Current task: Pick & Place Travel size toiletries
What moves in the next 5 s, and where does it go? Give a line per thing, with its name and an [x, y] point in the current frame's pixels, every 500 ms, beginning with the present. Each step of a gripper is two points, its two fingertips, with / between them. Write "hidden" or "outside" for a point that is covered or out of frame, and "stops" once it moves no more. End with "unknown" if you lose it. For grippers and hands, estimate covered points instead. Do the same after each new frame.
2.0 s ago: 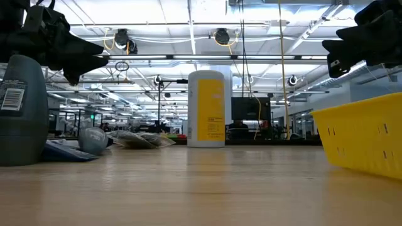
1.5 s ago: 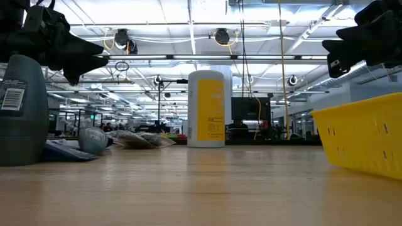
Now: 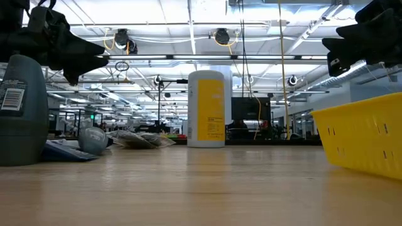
dark gray deodorant bottle with barcode: [21, 112] [21, 112] [21, 112] [21, 112] [21, 112] [21, 112] [21, 112] [22, 112] [24, 111] [26, 111] [99, 83]
robot's left gripper: [111, 61]/[108, 51] [111, 57]/[110, 47] [115, 73]/[117, 65] [115, 54]/[105, 33] [94, 35]/[78, 9] [66, 55]/[46, 26] [57, 66]/[37, 42] [57, 73]/[38, 51] [54, 116]/[36, 104] [55, 113]/[45, 105] [116, 81]/[113, 70]
robot's right gripper: [333, 55]/[322, 63] [333, 37]/[321, 45] [319, 48]/[311, 55] [316, 64]/[309, 70] [316, 63]/[308, 69] [316, 63]/[308, 69] [316, 63]/[308, 69] [316, 63]/[308, 69] [316, 64]/[308, 69] [316, 64]/[308, 69] [314, 59]/[307, 65]

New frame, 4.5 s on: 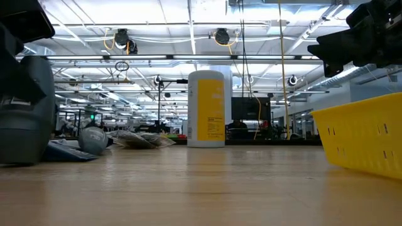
dark gray deodorant bottle with barcode: [26, 111] [99, 83] [172, 54] [213, 41] [233, 37] [252, 33] [254, 32] [255, 31] [257, 34] [263, 44] [329, 46]
robot's left gripper: [55, 113]/[45, 105] [116, 81]/[113, 70] [192, 40]/[193, 31] [239, 48]/[243, 43] [248, 41]/[252, 36] [258, 22]/[263, 16] [261, 17]/[266, 11] [261, 17]/[266, 12] [260, 18]/[269, 8] [242, 12]/[251, 0] [230, 20]/[238, 8]
robot's right gripper: [316, 64]/[308, 69] [314, 59]/[307, 65] [296, 51]/[290, 57] [260, 49]/[257, 54] [253, 55]/[249, 64] [250, 46]/[246, 55] [250, 47]/[246, 54] [250, 48]/[246, 54] [251, 48]/[247, 54] [264, 68]/[259, 74] [343, 73]/[329, 82]

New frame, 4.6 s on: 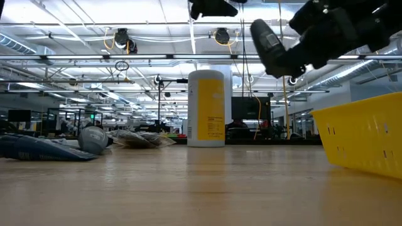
dark gray deodorant bottle with barcode: [269, 48] [344, 46] hidden hidden hidden hidden hidden hidden hidden hidden hidden
robot's left gripper: [237, 12]/outside [230, 20]/[238, 8] [230, 20]/[238, 9] [230, 21]/[238, 9] [230, 21]/[238, 9] [230, 21]/[238, 9] [230, 21]/[238, 10] [181, 42]/[188, 33] [119, 75]/[131, 75] [85, 107]/[100, 113] [90, 129]/[106, 133]
robot's right gripper: [274, 69]/[268, 76] [364, 67]/[347, 78] outside outside outside outside outside outside [341, 29]/[329, 42] [321, 49]/[313, 58] [318, 50]/[310, 58]

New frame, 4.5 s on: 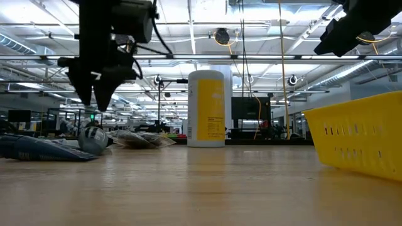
small toiletry tube: [102, 142] [102, 142] [102, 142] [102, 142] [102, 142] [102, 142] [102, 142] [116, 117] [132, 86] [158, 35] hidden
robot's left gripper: [85, 107]/[100, 113] [90, 129]/[106, 133] [91, 142]/[108, 145] [93, 142]/[110, 145] [98, 141]/[115, 144] [96, 151]/[114, 153] [100, 151]/[111, 152] [105, 143]/[114, 144] [138, 100]/[145, 96] [179, 19]/[180, 8] outside
robot's right gripper: [321, 49]/[313, 58] [318, 50]/[310, 58] [319, 51]/[310, 58] [319, 51]/[310, 58] [319, 51]/[310, 58] [319, 51]/[310, 58] [319, 56]/[311, 63] [319, 58]/[310, 65] [316, 52]/[307, 60] [305, 25]/[295, 35] [289, 10]/[281, 19]

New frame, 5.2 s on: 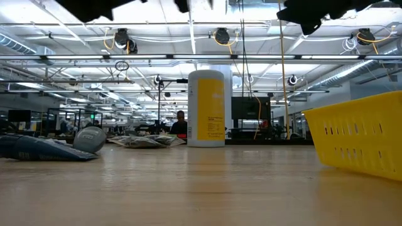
robot's left gripper: outside outside outside outside outside outside outside outside outside [230, 7]/outside [227, 16]/outside
robot's right gripper: [280, 15]/[274, 23] [262, 6]/[255, 14] outside/[251, 1] outside/[249, 0] outside outside [279, 16]/[279, 16] [350, 31]/[350, 31] outside outside outside

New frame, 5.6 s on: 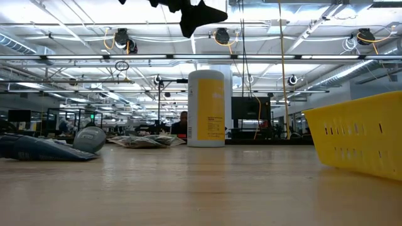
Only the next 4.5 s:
dark blue tube: [39, 148] [39, 148] [39, 148] [39, 148] [39, 148] [39, 148] [39, 148] [40, 149] [64, 137] [153, 60]
robot's left gripper: [227, 16]/outside [224, 23]/outside [178, 79]/[184, 64] [105, 91]/[97, 83] [83, 101]/[67, 101] [55, 125]/[36, 132] [17, 162]/outside [7, 167]/outside [48, 144]/[39, 146] [138, 82]/[133, 79]
robot's right gripper: outside outside outside [401, 52]/[376, 63] [369, 61]/[349, 69] [369, 61]/[349, 69] [369, 61]/[349, 69] [369, 61]/[349, 69] [369, 61]/[349, 68] [323, 52]/[308, 56]

